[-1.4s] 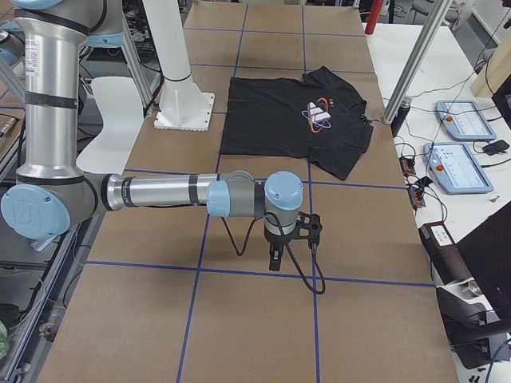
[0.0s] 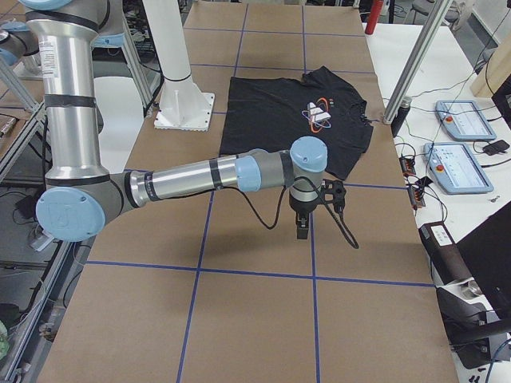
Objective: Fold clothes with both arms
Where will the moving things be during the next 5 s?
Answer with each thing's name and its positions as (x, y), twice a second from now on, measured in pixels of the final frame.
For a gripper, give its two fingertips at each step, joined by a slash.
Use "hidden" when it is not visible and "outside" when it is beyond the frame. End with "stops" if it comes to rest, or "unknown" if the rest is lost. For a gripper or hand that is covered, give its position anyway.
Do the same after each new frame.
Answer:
robot's left gripper: outside outside/(321, 2) outside/(331, 6) (336, 8)/(334, 14) (336, 13)/(334, 19) stops
robot's right gripper: (299, 211)/(300, 237) (317, 183)/(319, 206) (331, 172)/(337, 193) (339, 169)/(347, 189) (341, 160)/(349, 179) (344, 158)/(351, 176) (344, 164)/(350, 179) (342, 169)/(348, 184) (340, 171)/(345, 184) stops

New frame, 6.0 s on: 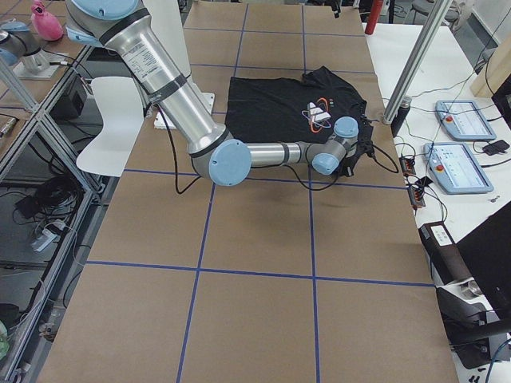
robot's left gripper: (338, 13)/(337, 18) (338, 13)/(337, 18) (338, 13)/(336, 18) (338, 13)/(336, 18) (337, 13)/(336, 17) (337, 13)/(335, 17) (337, 13)/(335, 18) (337, 13)/(335, 18) (337, 14)/(336, 19) (333, 32)/(333, 36) (325, 53)/(326, 58)
robot's right gripper: (344, 169)/(344, 169) (342, 151)/(342, 151) (338, 128)/(338, 128) (339, 123)/(339, 123) (338, 120)/(338, 120) (341, 121)/(341, 121) (342, 120)/(342, 120) (340, 116)/(343, 121) (340, 98)/(346, 111) (343, 92)/(347, 107) (342, 88)/(345, 104)

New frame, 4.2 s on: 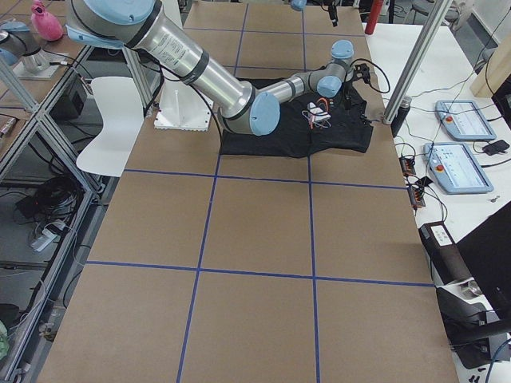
robot's left gripper: (336, 20)/(335, 24) (330, 41)/(330, 45) (323, 60)/(324, 65) (323, 63)/(323, 68) stops

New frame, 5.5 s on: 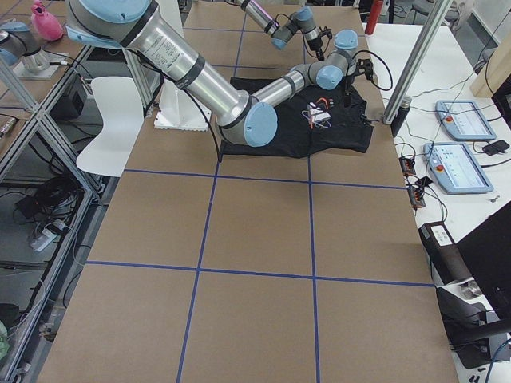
robot's left gripper: (324, 67)/(325, 69) (325, 68)/(325, 68) (326, 67)/(326, 67) (324, 67)/(324, 67) (329, 79)/(329, 79) (332, 87)/(333, 87) (337, 90)/(337, 90) (340, 91)/(340, 91) (339, 92)/(341, 92) (334, 88)/(340, 89) (319, 79)/(324, 80)
robot's right gripper: (343, 90)/(346, 106) (343, 90)/(346, 106) (343, 90)/(346, 106) (343, 92)/(346, 108) (343, 92)/(346, 108) (346, 99)/(349, 115) (347, 103)/(349, 120) (346, 106)/(349, 123) (346, 107)/(349, 124) (345, 108)/(347, 124) (332, 113)/(334, 131)

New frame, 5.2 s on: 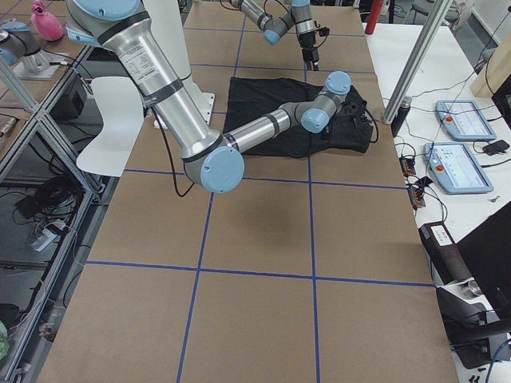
robot's left gripper: (311, 72)/(317, 73) (293, 55)/(297, 56) (291, 52)/(294, 53) stops
robot's right gripper: (324, 118)/(325, 137) (301, 129)/(299, 149) (268, 128)/(265, 146) (243, 132)/(240, 150) (230, 138)/(228, 155) (226, 137)/(223, 153) (222, 139)/(220, 154) (222, 142)/(220, 155) (222, 145)/(220, 156) (221, 147)/(219, 156) (221, 150)/(220, 151)

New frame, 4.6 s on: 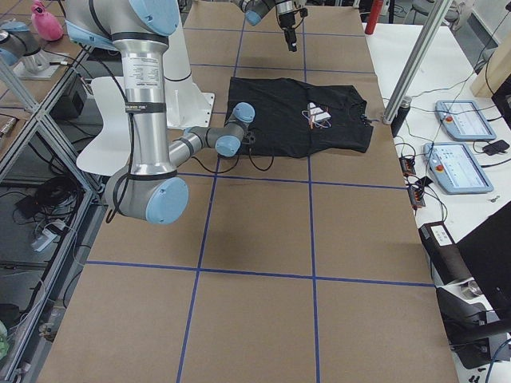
robot's left gripper: (291, 51)/(294, 52) (292, 51)/(295, 52) (290, 51)/(293, 52) (275, 57)/(278, 60) (254, 64)/(255, 68) (240, 70)/(242, 75) (234, 74)/(236, 79) (231, 76)/(233, 81) stops
robot's right gripper: (221, 148)/(219, 155) (221, 150)/(221, 150) (224, 143)/(224, 144) (226, 139)/(226, 139) (229, 136)/(229, 136) (230, 132)/(230, 133) stops

